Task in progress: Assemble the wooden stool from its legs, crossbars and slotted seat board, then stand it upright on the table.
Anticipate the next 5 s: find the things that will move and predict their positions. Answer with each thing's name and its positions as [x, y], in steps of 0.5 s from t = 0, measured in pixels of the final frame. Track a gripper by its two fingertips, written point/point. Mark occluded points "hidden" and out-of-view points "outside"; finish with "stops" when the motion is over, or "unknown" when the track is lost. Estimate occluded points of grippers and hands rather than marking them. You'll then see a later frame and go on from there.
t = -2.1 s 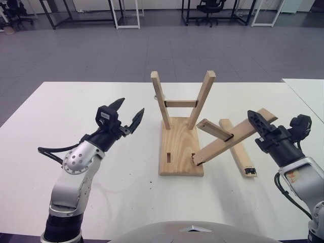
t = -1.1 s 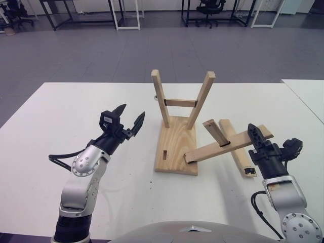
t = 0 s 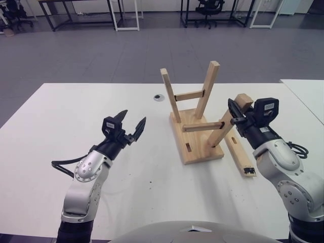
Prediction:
slotted wooden seat board: [195, 136] [194, 133] [194, 133] [194, 133] [194, 133] [194, 133] [194, 133] [194, 133] [194, 133] [189, 132] [180, 130]
wooden leg with crossbar: [225, 122] [227, 120] [227, 120] [227, 120] [227, 120] [227, 120] [227, 120] [227, 120] [227, 120] [216, 120] [200, 120]
slotted wooden leg: [237, 148] [237, 148] [237, 148] [238, 146] [239, 145] [253, 11] [192, 3] [168, 18] [139, 63] [129, 113] [139, 120]
left gripper: [128, 110]/[146, 117] [130, 108]/[148, 115] [131, 106]/[149, 113] [131, 103]/[150, 111] [132, 100]/[150, 108] [141, 17]/[163, 22] [149, 0]/[169, 0] [149, 3]/[164, 2] [128, 44]/[138, 39] [117, 102]/[121, 97] [126, 108]/[131, 104]
right gripper: [229, 99]/[245, 100] [231, 104]/[247, 102] [234, 146]/[253, 145] [234, 147]/[250, 146] [234, 148]/[247, 146] [252, 36]/[272, 25] [196, 27]/[216, 7] [201, 34]/[225, 10] [219, 74]/[244, 52] [210, 143]/[225, 131] [197, 132]/[212, 120]

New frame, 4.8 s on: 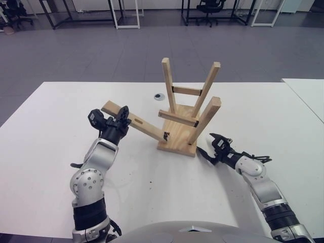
slotted wooden seat board: [180, 130] [180, 130] [180, 130] [181, 130] [184, 130] [187, 129] [186, 129] [187, 128] [188, 128] [189, 127] [190, 125]
H-shaped wooden leg pair with crossbar: [187, 89] [187, 89] [187, 89] [189, 89] [191, 89] [193, 88] [194, 89] [194, 87] [194, 88] [194, 86] [195, 85]
wooden leg with crossbar: [200, 120] [200, 120] [200, 120] [203, 120] [207, 120] [211, 120] [214, 121] [213, 119] [213, 120] [215, 118] [216, 116]
slotted wooden leg: [136, 121] [143, 117] [150, 113] [156, 112] [161, 112] [167, 113] [169, 113] [168, 112] [168, 113] [169, 111] [170, 110]
left gripper: [122, 110]/[127, 106] [131, 104]/[138, 101] [141, 99]/[149, 97] [142, 82]/[155, 82] [139, 59]/[157, 59] [136, 36]/[159, 37] [163, 87]/[178, 91] [163, 55]/[181, 65] [172, 58]/[188, 66] [179, 56]/[196, 63] [180, 45]/[197, 50]
right gripper: [196, 147]/[210, 134] [198, 111]/[216, 101] [200, 75]/[223, 68] [196, 55]/[222, 45] [187, 46]/[216, 29] [178, 37]/[209, 13] [199, 64]/[221, 52] [208, 48]/[226, 42] [215, 47]/[234, 42] [216, 55]/[232, 52] [224, 47]/[239, 48]

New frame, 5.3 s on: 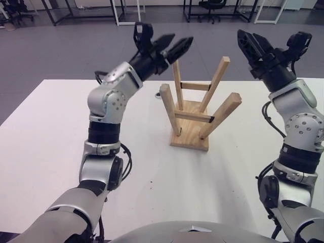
slotted wooden seat board: [190, 125] [186, 137] [182, 148] [176, 152] [175, 155] [174, 167] [176, 175] [182, 171] [181, 169] [179, 168] [179, 168]
H-shaped wooden leg pair with crossbar: [196, 85] [204, 101] [210, 116] [206, 124] [208, 124] [203, 128] [201, 132] [209, 131] [208, 130] [205, 128] [203, 127]
wooden leg with crossbar: [216, 116] [180, 115] [149, 114] [146, 113] [151, 111] [150, 130] [150, 144] [156, 141] [156, 139] [154, 139] [152, 139]
slotted wooden leg: [170, 110] [171, 131] [165, 148] [147, 148] [142, 134] [142, 129] [145, 131] [153, 127] [153, 124] [150, 124] [149, 124]
left gripper: [175, 34]/[193, 37] [144, 96]/[159, 103] [126, 142]/[138, 151] [123, 147]/[136, 158] [119, 149]/[135, 157] [114, 149]/[128, 160] [121, 154]/[127, 173] [126, 166]/[127, 185] [133, 163]/[134, 181] [141, 155]/[144, 173] [142, 157]/[147, 174]
right gripper: [238, 30]/[253, 33] [230, 88]/[240, 80] [219, 140]/[228, 124] [213, 157]/[223, 143] [215, 167]/[224, 153] [222, 172]/[229, 154] [218, 180]/[221, 158] [209, 180]/[215, 162] [206, 176]/[214, 160] [204, 174]/[212, 157] [207, 173]/[212, 157]

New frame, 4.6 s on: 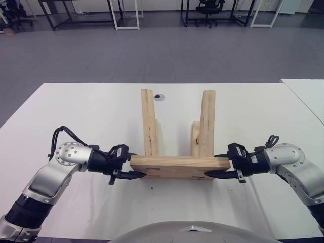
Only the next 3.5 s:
slotted wooden seat board: [179, 168] [179, 168] [178, 168] [178, 160] [175, 116] [172, 109] [169, 120] [168, 120]
H-shaped wooden leg pair with crossbar: [204, 128] [203, 127] [202, 127] [201, 120] [203, 109] [202, 132] [198, 147] [198, 146]
wooden leg with crossbar: [153, 139] [152, 139] [151, 139] [148, 138] [142, 131] [135, 149] [134, 165] [134, 165]
slotted wooden leg: [149, 124] [148, 124] [148, 124] [144, 119] [140, 95] [140, 110] [141, 127] [140, 127]
left gripper: [141, 156]/[147, 175] [142, 157]/[147, 174] [143, 158]/[148, 173] [140, 153]/[145, 166] [130, 110]/[134, 109] [126, 98]/[131, 89] [117, 107]/[115, 93] [90, 106]/[107, 103]
right gripper: [204, 174]/[212, 157] [208, 173]/[212, 157] [211, 173]/[213, 156] [215, 162]/[217, 148] [223, 109]/[226, 109] [220, 98]/[223, 108] [237, 93]/[229, 109] [245, 96]/[259, 100]

